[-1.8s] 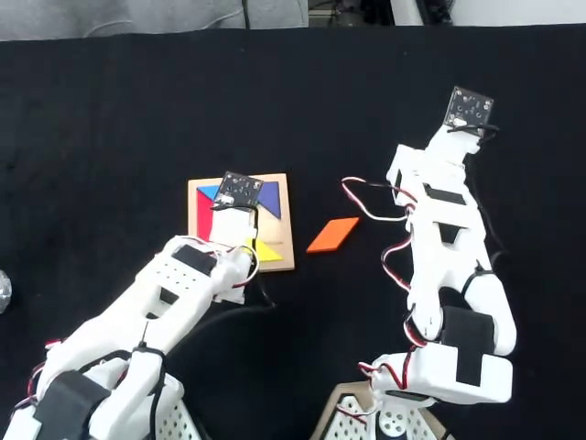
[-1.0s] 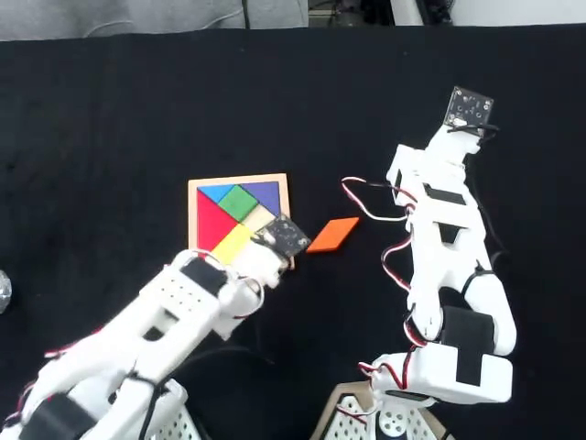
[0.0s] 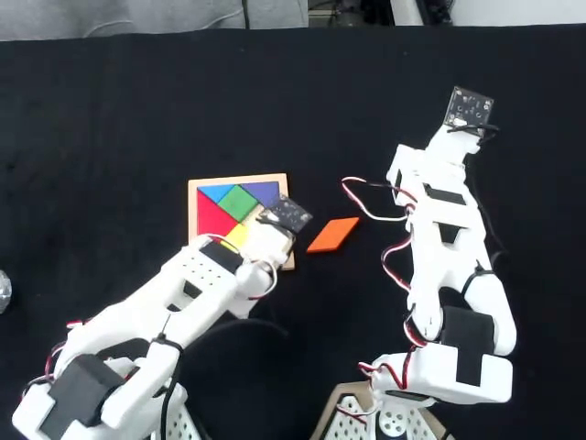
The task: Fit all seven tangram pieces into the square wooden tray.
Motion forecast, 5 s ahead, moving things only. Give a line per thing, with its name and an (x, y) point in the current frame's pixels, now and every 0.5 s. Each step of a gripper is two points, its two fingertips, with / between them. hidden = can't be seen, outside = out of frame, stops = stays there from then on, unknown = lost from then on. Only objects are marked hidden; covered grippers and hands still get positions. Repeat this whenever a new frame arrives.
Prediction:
left gripper: (229, 288)/(243, 297) (205, 298)/(224, 309) (192, 304)/(221, 318) (192, 304)/(223, 320) (194, 302)/(223, 318) (196, 301)/(224, 317) (198, 302)/(224, 318) (204, 291)/(228, 306) (216, 262)/(238, 273) (246, 226)/(268, 227) (252, 218)/(274, 217)

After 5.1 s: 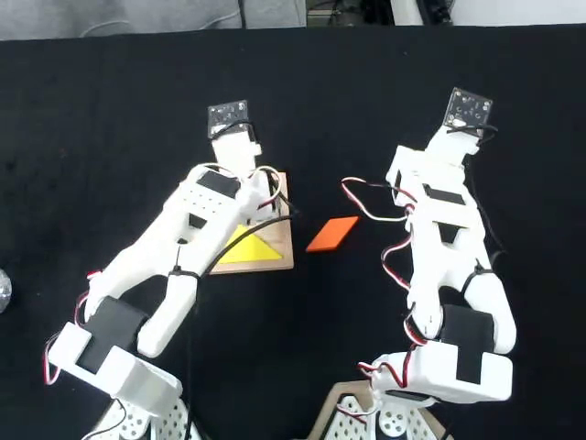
small tan triangle: hidden hidden hidden (265, 223) hidden hidden hidden hidden (251, 224) hidden hidden
left gripper: (252, 218)/(274, 216) (251, 220)/(273, 218) (250, 221)/(272, 219) (255, 221)/(278, 219) (267, 218)/(295, 215) (273, 206)/(309, 203) (273, 212)/(307, 209) (255, 222)/(278, 221) (261, 207)/(299, 203) (263, 212)/(299, 209) (258, 218)/(288, 217)

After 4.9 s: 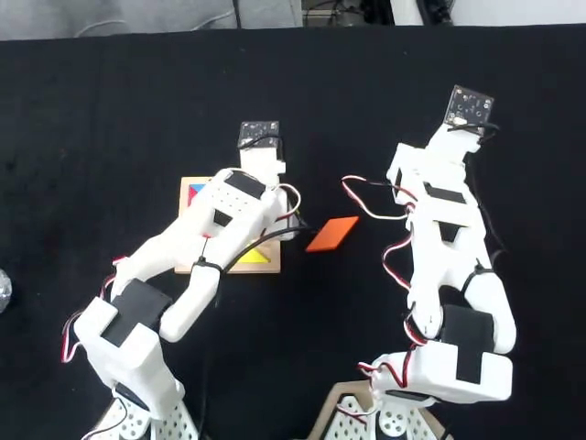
square wooden tray: (229, 225) (229, 225) (229, 225) (229, 225) (225, 224) (218, 221) (217, 221) (225, 220) (232, 219) (235, 219) (237, 219)
left gripper: (259, 218)/(289, 217) (254, 216)/(283, 214) (268, 218)/(296, 217) (265, 214)/(291, 214) (254, 216)/(279, 216) (242, 209)/(271, 206) (251, 211)/(275, 211) (266, 211)/(288, 212) (252, 200)/(279, 200) (219, 184)/(253, 182) (185, 168)/(228, 165)

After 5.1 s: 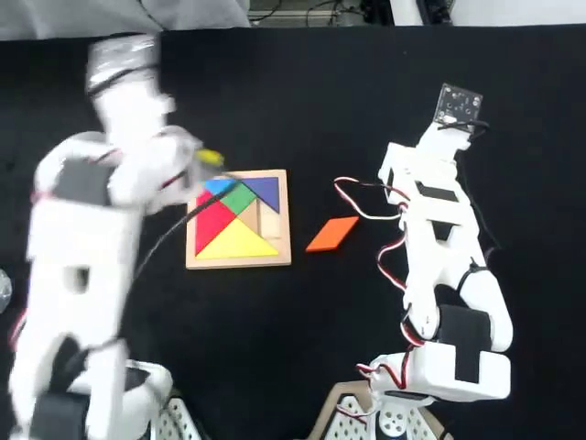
orange parallelogram: (332, 235) (332, 235) (332, 235) (332, 235) (332, 235) (349, 242) hidden hidden hidden hidden (341, 234)
left gripper: (179, 165)/(223, 161) (103, 220)/(146, 200) stops
right gripper: (418, 178)/(432, 181) (394, 181)/(408, 181) (341, 213)/(353, 203) (335, 214)/(359, 203) (325, 227)/(350, 216) (342, 240)/(365, 231) (343, 234)/(366, 223) (338, 239)/(360, 226) (332, 243)/(353, 229) (334, 236)/(355, 223) (330, 238)/(352, 226)

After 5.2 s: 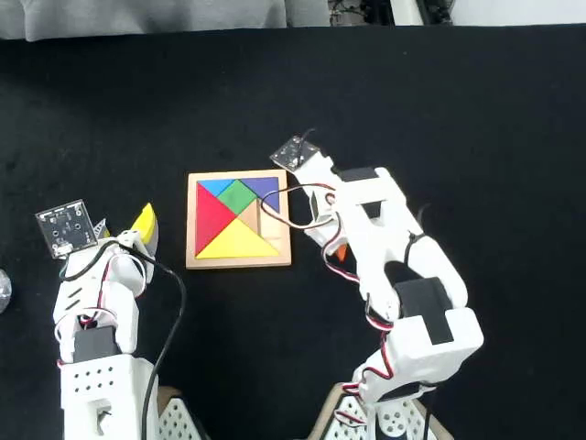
orange parallelogram: (341, 234) (340, 234) (340, 234) hidden (335, 241) (335, 242) (334, 244) (332, 245) (330, 247) stops
right gripper: (330, 238)/(352, 226) (328, 238)/(350, 226) (327, 238)/(349, 226) (326, 240)/(348, 227) (325, 243)/(347, 230) (324, 244)/(346, 231) (322, 245)/(344, 232) (321, 247)/(343, 234) (319, 249)/(341, 236) (317, 254)/(338, 240) (316, 253)/(337, 238)

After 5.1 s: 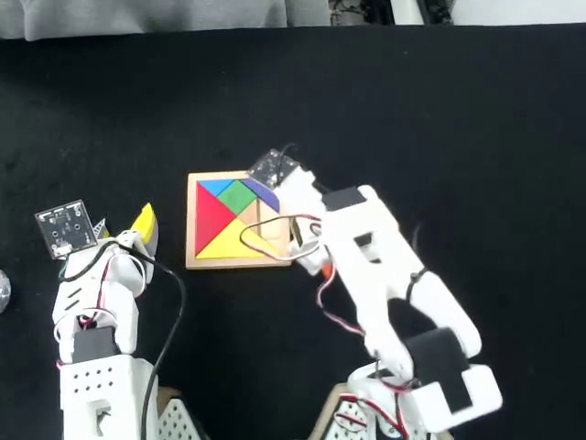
orange parallelogram: (328, 250) hidden hidden (333, 200) (326, 194) (315, 185) (323, 178) (330, 175) (334, 176) hidden hidden
right gripper: (316, 252)/(337, 237) (312, 257)/(333, 242) (321, 238)/(340, 226) (329, 220)/(347, 209) (325, 208)/(342, 198) (314, 200)/(330, 191) (321, 195)/(337, 187) (333, 189)/(350, 182) (336, 177)/(357, 171) (322, 169)/(344, 162) (320, 174)/(342, 167)

